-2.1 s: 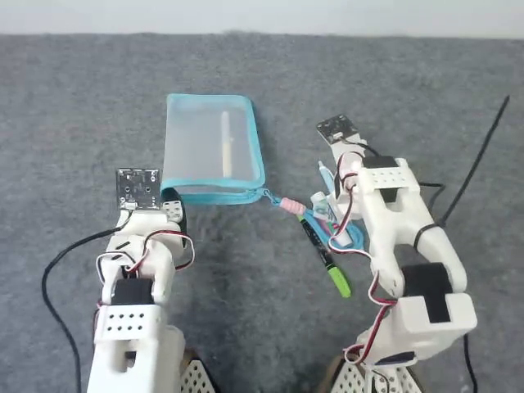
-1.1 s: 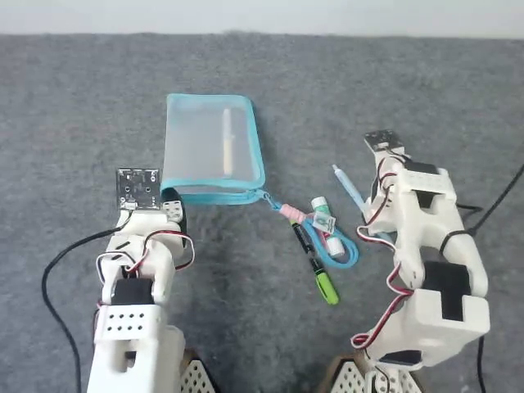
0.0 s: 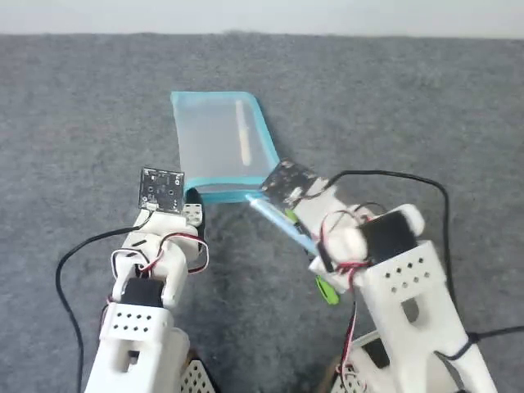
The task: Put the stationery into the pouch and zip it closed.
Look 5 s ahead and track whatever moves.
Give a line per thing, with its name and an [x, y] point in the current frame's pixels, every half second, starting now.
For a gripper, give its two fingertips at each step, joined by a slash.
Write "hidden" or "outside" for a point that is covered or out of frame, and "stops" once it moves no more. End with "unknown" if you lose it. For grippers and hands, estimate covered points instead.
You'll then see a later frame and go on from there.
translucent blue zipper pouch: [228, 147] [246, 150] [271, 156] [259, 151] [261, 152] [252, 152] [214, 148] [207, 146] [219, 145] [227, 145] [227, 145]
light blue pen: [291, 230] [293, 238] [290, 197] [279, 166] [279, 159] [269, 152] [234, 145] [227, 144] [240, 147] [247, 149] [247, 149]
cream and white pen: [243, 133] [266, 138] [294, 147] hidden hidden [278, 140] [241, 136] [234, 135] [246, 135] [254, 136] [254, 136]
left gripper: [186, 189]/[192, 189] [207, 192]/[213, 192] [230, 197]/[236, 200] [229, 197]/[235, 200] [230, 197]/[235, 200] [214, 195]/[220, 197] [174, 190]/[180, 190] [170, 188]/[176, 188] [190, 188]/[196, 189] [201, 188]/[207, 190] [201, 188]/[207, 190]
right gripper: [309, 251]/[317, 244] [300, 251]/[307, 243] [293, 209]/[301, 202] [278, 174]/[287, 169] [269, 188]/[286, 178] [277, 216]/[294, 205] [308, 236]/[326, 224] [320, 245]/[339, 233] [319, 248]/[338, 236] [323, 248]/[343, 237] [324, 245]/[345, 235]

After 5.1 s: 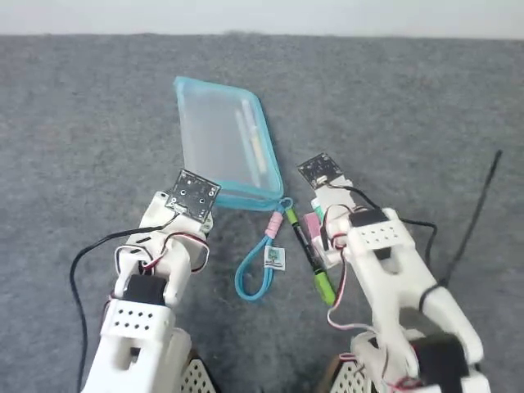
translucent blue zipper pouch: [227, 145] [227, 145] [235, 148] [269, 156] [276, 159] [264, 153] [260, 152] [265, 157] [248, 156] [243, 156] [243, 156]
light blue pen: [247, 149] [247, 149] [257, 151] [289, 160] [296, 161] [285, 154] [281, 152] [287, 155] [270, 154] [265, 154] [265, 154]
green and white glue stick: [327, 227] [324, 228] [331, 229] [298, 248] [294, 221] [281, 187] [246, 142] [238, 126] [232, 124] stops
cream and white pen: [254, 136] [254, 136] [263, 139] [298, 148] [307, 151] hidden hidden hidden [280, 148] stops
left gripper: [201, 188]/[207, 190] [201, 188]/[207, 190] [207, 191]/[213, 192] [230, 197]/[236, 200] [237, 200]/[243, 203] [236, 200]/[242, 202] [236, 200]/[242, 202] [227, 197]/[233, 200] [201, 191]/[206, 193] [195, 191]/[201, 192] [195, 191]/[201, 192]
right gripper: [323, 244]/[345, 234] [322, 242]/[336, 235] [330, 244]/[343, 238] [304, 263]/[314, 252] [296, 232]/[306, 221] [279, 195]/[291, 186] [269, 176]/[289, 166] [290, 190]/[311, 181] [306, 247]/[326, 237] [303, 247]/[323, 237] [305, 245]/[321, 237]

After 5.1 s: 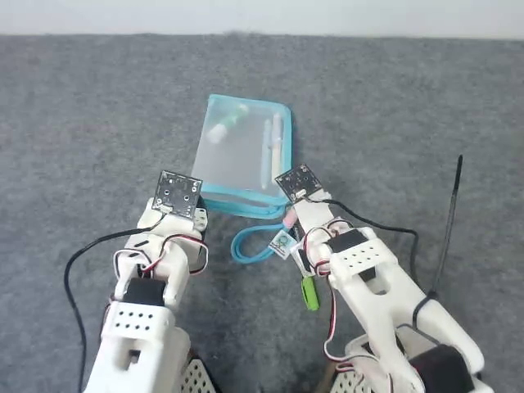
translucent blue zipper pouch: [243, 156] [243, 156] [246, 156] [257, 156] [267, 156] [260, 155] [249, 153] [242, 155] [233, 153] [227, 150] [224, 148]
light blue pen: [265, 154] [265, 154] [268, 153] [278, 151] [285, 151] [277, 147] [265, 143] [262, 145] [256, 144] [246, 141] [242, 139]
green and white glue stick: [228, 124] [228, 124] [230, 123] [235, 123] [241, 124] [232, 125] [219, 126] [230, 126] [232, 124] [224, 121] [220, 120]
pink eraser: hidden hidden [342, 229] [321, 239] hidden hidden hidden [255, 167] [248, 161] [238, 152] [234, 148]
green and black highlighter: [301, 261] [301, 261] [301, 261] [303, 261] [304, 260] [306, 258] stops
cream and white pen: [277, 149] [277, 149] [279, 148] [287, 146] [294, 146] [296, 147] hidden [270, 145] [265, 143] [255, 140] [251, 138]
left gripper: [195, 191]/[201, 192] [195, 191]/[201, 192] [200, 191]/[205, 193] [217, 194]/[223, 196] [230, 197]/[236, 200] [233, 199]/[239, 201] [235, 199]/[241, 202] [206, 195]/[211, 196] [183, 190]/[189, 190] [180, 186]/[186, 186] [179, 184]/[185, 184]
right gripper: [305, 245]/[320, 237] [306, 244]/[318, 238] [338, 238]/[350, 234] [322, 250]/[332, 244] [285, 237]/[295, 230] [266, 199]/[277, 192] [261, 182]/[277, 173] [281, 186]/[301, 176] [300, 205]/[319, 196] [305, 235]/[325, 226] [305, 252]/[325, 242]

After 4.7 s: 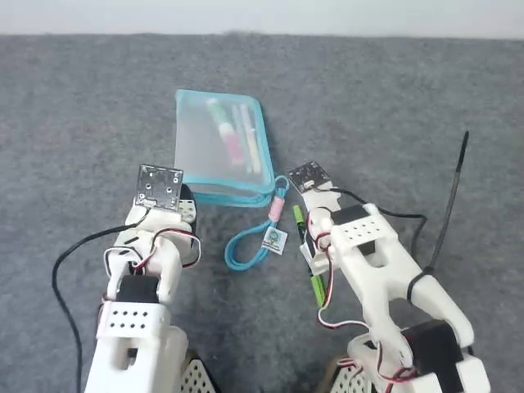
translucent blue zipper pouch: [224, 148] [224, 148] [224, 148] [224, 148] [224, 148] [224, 148] [224, 148] [224, 148] [227, 148] [254, 152] [261, 153]
light blue pen: [242, 139] [242, 139] [242, 139] [242, 139] [242, 139] [242, 139] [242, 139] [242, 139] [245, 139] [272, 142] [278, 142]
green and white glue stick: [220, 120] [220, 120] [220, 120] [220, 120] [220, 120] [220, 120] [220, 120] [220, 120] [222, 119] [248, 122] [254, 123]
pink eraser: [234, 148] [234, 148] [234, 148] [234, 149] [235, 150] [235, 150] [235, 150] [235, 150] [239, 150] [266, 153] [273, 153]
green and black highlighter: [310, 256] [309, 257] [308, 258] [309, 260] [321, 258] [349, 235] [356, 228] [361, 223] [360, 226] [364, 224] [319, 235]
cream and white pen: [251, 138] [251, 138] [251, 138] [251, 138] [251, 138] [251, 138] [251, 138] [251, 138] [253, 138] [280, 140] [287, 140]
left gripper: [178, 184]/[184, 184] [179, 184]/[185, 185] [180, 184]/[186, 185] [180, 184]/[186, 185] [180, 184]/[186, 185] [180, 184]/[186, 185] [180, 184]/[186, 185] [180, 184]/[186, 185] [186, 184]/[191, 185] [214, 185]/[221, 190] [220, 185]/[228, 192]
right gripper: [307, 247]/[327, 238] [304, 255]/[323, 245] [301, 263]/[320, 251] [302, 265]/[317, 255] [316, 257]/[326, 252] [345, 238]/[355, 233] [348, 234]/[364, 230] [351, 233]/[371, 229] [356, 231]/[367, 229] [365, 235]/[374, 232] [327, 250]/[335, 244]

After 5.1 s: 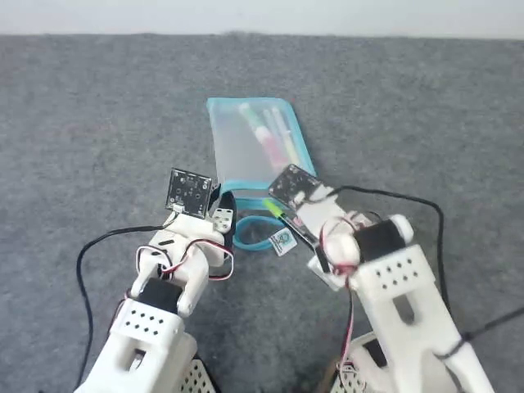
translucent blue zipper pouch: [261, 153] [261, 153] [253, 150] [252, 152] [252, 152] [252, 152] [252, 152] [253, 150] [252, 152] [271, 160] [290, 175]
light blue pen: [278, 142] [278, 142] [268, 136] [269, 139] [269, 139] [269, 139] [269, 139] [269, 137] [269, 139] [290, 149] [316, 171]
green and white glue stick: [254, 123] [254, 123] [237, 122] [242, 122] [242, 122] [242, 122] [242, 122] [242, 121] [242, 122] [268, 129] [305, 144]
pink eraser: [273, 153] [273, 153] hidden [267, 151] [267, 151] [267, 151] [267, 151] [267, 149] [267, 151] [282, 159] [303, 177]
green and black highlighter: [308, 238] [294, 203] hidden [237, 140] [237, 140] [237, 140] [237, 140] [237, 138] [237, 140] [260, 144] [289, 162]
cream and white pen: [287, 140] hidden hidden [277, 137] [277, 137] [277, 137] [277, 137] [278, 134] [277, 136] [299, 148] [325, 173]
left gripper: [220, 185]/[228, 192] [220, 185]/[228, 192] [219, 183]/[227, 190] [223, 192]/[229, 196] [223, 192]/[229, 196] [223, 192]/[229, 196] [223, 192]/[229, 196] [223, 192]/[229, 195] [223, 192]/[229, 196] [225, 194]/[231, 197] [228, 198]/[234, 201]
right gripper: [317, 253]/[324, 246] [295, 211]/[303, 204] [263, 170]/[279, 160] [305, 167]/[325, 159] [309, 220]/[333, 212] [297, 224]/[324, 218] [296, 218]/[318, 213] [306, 211]/[314, 209] [309, 216]/[317, 213] [294, 234]/[302, 229] [264, 245]/[271, 238]

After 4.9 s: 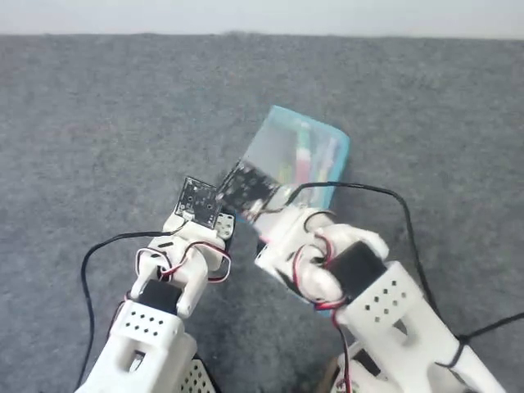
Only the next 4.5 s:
translucent blue zipper pouch: [290, 174] [292, 179] [283, 175] [273, 171] [270, 170] [267, 168] [261, 163] [257, 159] stops
light blue pen: [315, 170] [321, 177] [311, 170] [300, 164] [297, 162] [294, 160] [288, 155] [282, 151] stops
green and white glue stick: [304, 142] [311, 151] [300, 146] [290, 141] [286, 139] [282, 137] [272, 133] [263, 128] stops
pink eraser: [302, 175] [305, 186] [297, 179] [289, 173] [286, 173] [282, 173] [276, 167] [272, 162] stops
green and black highlighter: [289, 160] [291, 166] [282, 160] [273, 154] [271, 153] [268, 151] [259, 148] [251, 145] stops
cream and white pen: [324, 171] [330, 180] [321, 173] [311, 165] [308, 164] [304, 162] [297, 156] [291, 150] stops
left gripper: [228, 198]/[233, 201] [230, 200]/[236, 202] [222, 198]/[228, 200] [215, 196]/[220, 198] [212, 195]/[218, 197] [210, 194]/[216, 196] [208, 193]/[214, 194] [207, 192]/[213, 194] [209, 193]/[215, 195] [212, 194]/[218, 196]
right gripper: [264, 244]/[271, 237] [263, 249]/[272, 240] [279, 247]/[293, 235] [295, 246]/[314, 229] [291, 250]/[313, 227] [287, 254]/[313, 224] [288, 254]/[315, 213] [296, 247]/[320, 198] [303, 244]/[320, 191] [298, 251]/[311, 198]

